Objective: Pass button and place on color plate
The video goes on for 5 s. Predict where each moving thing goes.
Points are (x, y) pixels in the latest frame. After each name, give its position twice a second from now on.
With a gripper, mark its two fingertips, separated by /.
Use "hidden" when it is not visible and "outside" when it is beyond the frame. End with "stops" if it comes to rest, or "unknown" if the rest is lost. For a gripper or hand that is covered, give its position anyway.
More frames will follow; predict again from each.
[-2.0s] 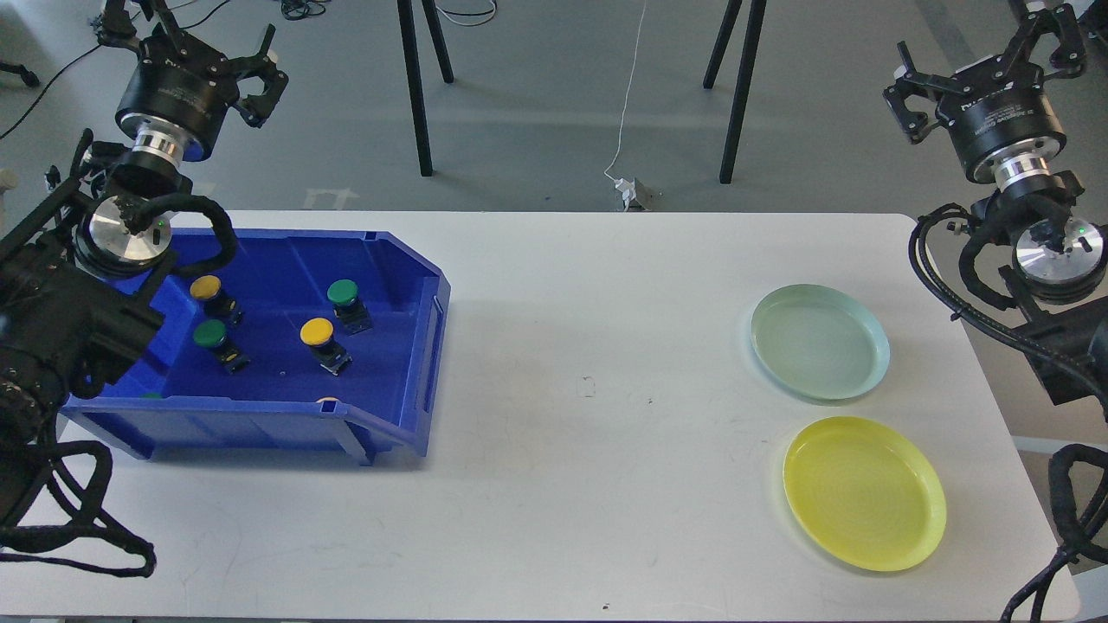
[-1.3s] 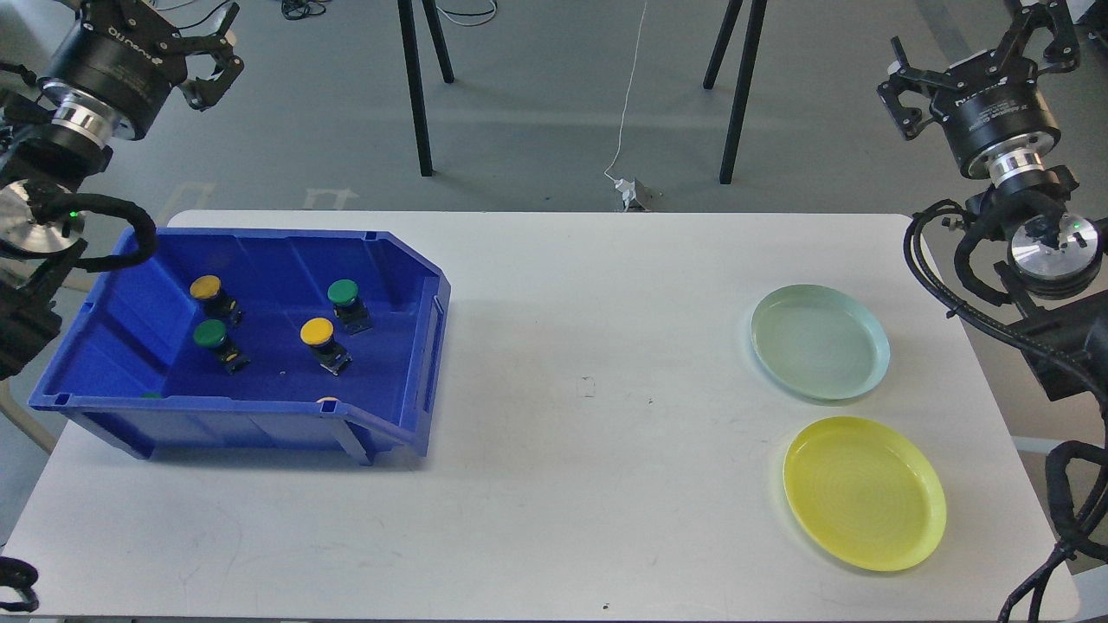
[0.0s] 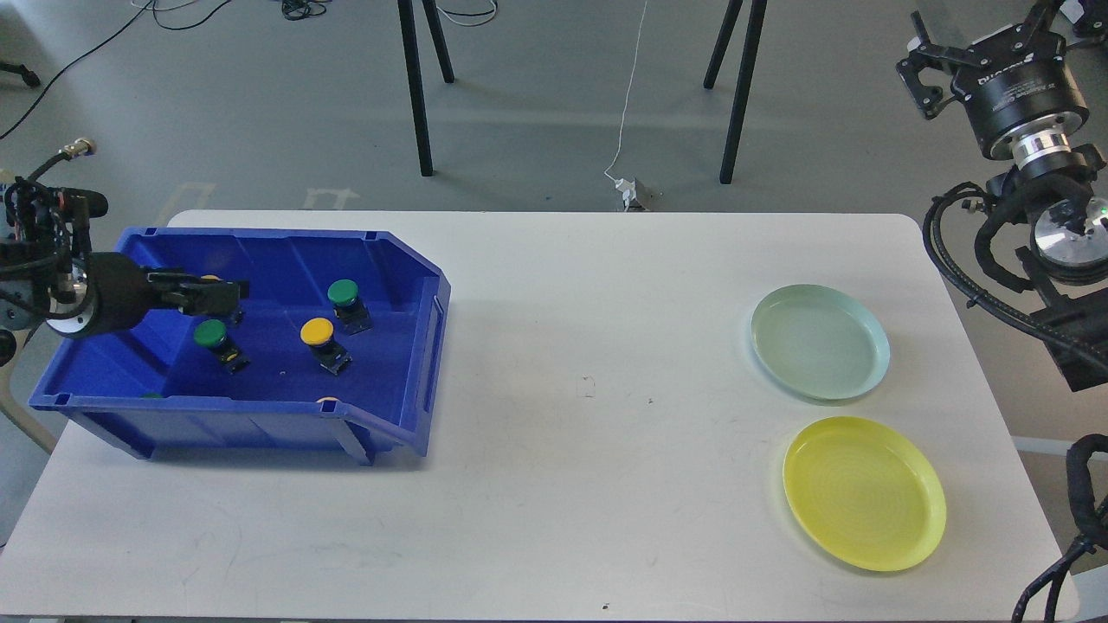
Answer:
green push button: (220, 346) (220, 346) (220, 346) (220, 346) (206, 313) (192, 280) (239, 163) (399, 80) (567, 65) (598, 70) (598, 70)
robot's left gripper: (236, 293)/(174, 285) (248, 325)/(190, 321) (232, 332)/(174, 331) (218, 341)/(179, 339) (217, 336)/(195, 335) (187, 306)/(165, 305) (190, 96)/(170, 98) (462, 42)/(450, 45) (562, 52)/(552, 59) (578, 66)/(568, 73) (576, 64)/(566, 71)
robot's right gripper: outside/(921, 2) outside outside/(911, 4) outside/(911, 7) outside/(912, 9) outside/(919, 6) outside outside (736, 16)/(683, 102) (664, 23)/(623, 99) (650, 40)/(612, 110)

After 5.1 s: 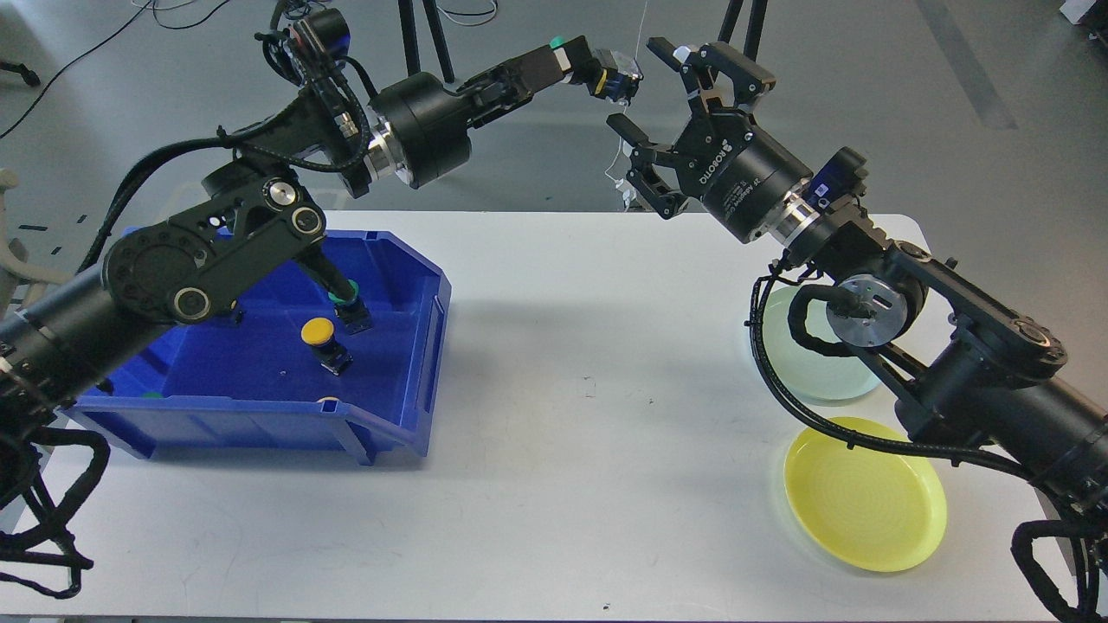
green push button: (597, 69) (597, 71) (598, 74) (614, 70) (748, 129) (871, 280) (855, 321) (849, 333) stops
robot's left gripper: (575, 63)/(566, 70) (578, 64)/(568, 71) (582, 67)/(562, 80) (585, 45)/(549, 71) outside/(448, 7) outside outside outside outside (389, 53)/(354, 83) (361, 281)/(319, 248)
robot's right gripper: (648, 41)/(611, 111) (615, 50)/(590, 97) (605, 66)/(596, 82) (607, 59)/(598, 76) (805, 106)/(795, 122) (904, 283)/(896, 298) (870, 304)/(857, 333) (871, 302)/(853, 339) (1000, 111)/(929, 177) outside/(996, 18) outside/(972, 51)

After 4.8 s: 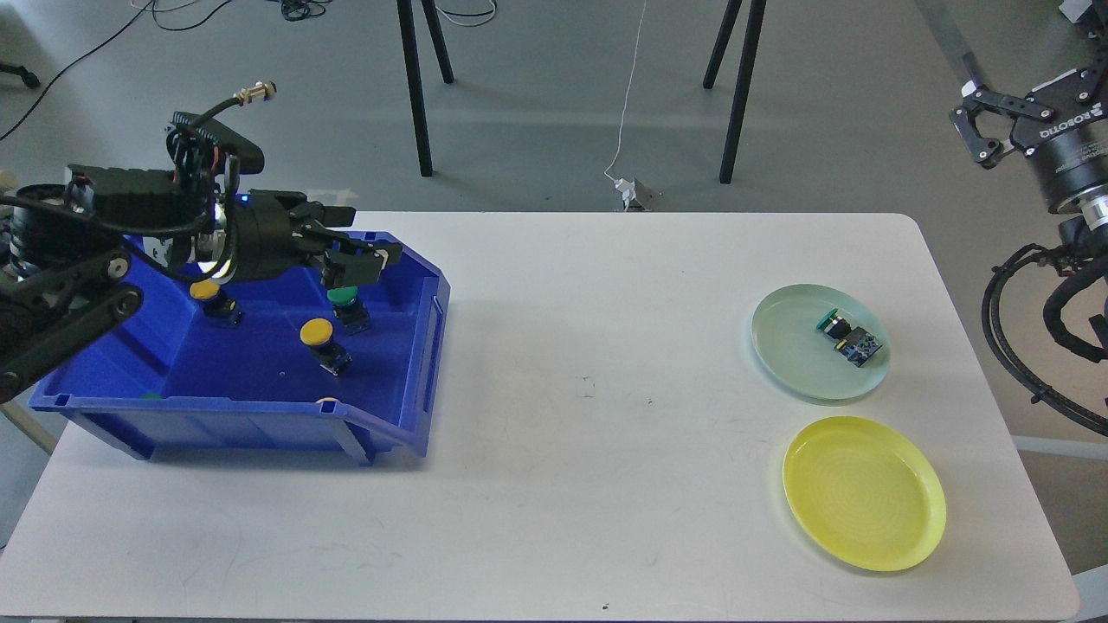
yellow push button: (324, 344) (324, 344) (324, 344) (324, 344) (321, 343) (323, 315) (329, 245) (497, 82) (612, 118) (618, 119) (619, 124)
robot's left gripper: (391, 242)/(348, 215) (333, 330)/(294, 296) (334, 339)/(295, 308) (320, 344)/(287, 319) (315, 340)/(298, 327) (329, 325)/(312, 312) (308, 248)/(292, 235) (475, 75)/(464, 73) (589, 117)/(578, 111) (597, 117)/(587, 111) (597, 119)/(588, 113)
robot's right gripper: outside/(975, 44) outside/(965, 56) outside/(962, 58) (1069, 4)/(960, 65) (1066, 7)/(958, 67) (1067, 14)/(960, 73) (1058, 21)/(953, 80) (905, 84)/(830, 153) (752, 65)/(698, 143) (663, 105)/(617, 182) (625, 112)/(609, 142)

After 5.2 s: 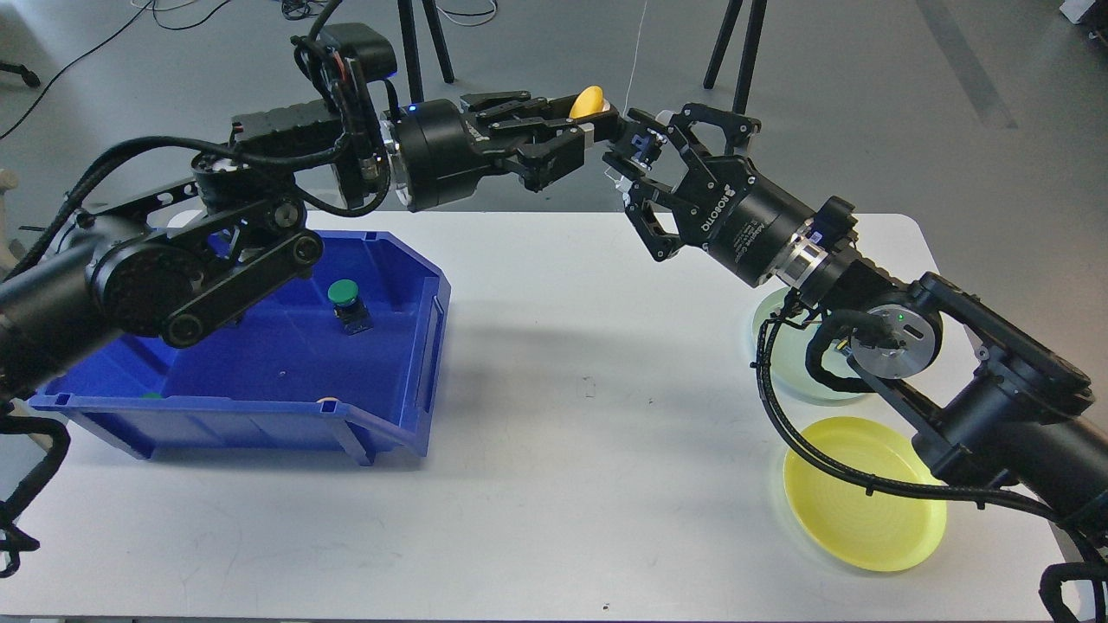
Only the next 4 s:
yellow push button: (618, 126) (622, 122) (658, 129) (798, 243) (871, 419) (886, 482) stops
robot's left gripper: (597, 119)/(588, 114) (606, 127)/(577, 110) (609, 120)/(564, 99) outside outside outside outside outside outside
robot's right gripper: (620, 118)/(607, 141) (629, 104)/(615, 128) (654, 83)/(639, 107) (816, 220)/(804, 240) (873, 411)/(868, 430) (894, 468)/(885, 491) (902, 462)/(882, 516) (1000, 302)/(945, 367) (1082, 10)/(975, 91)

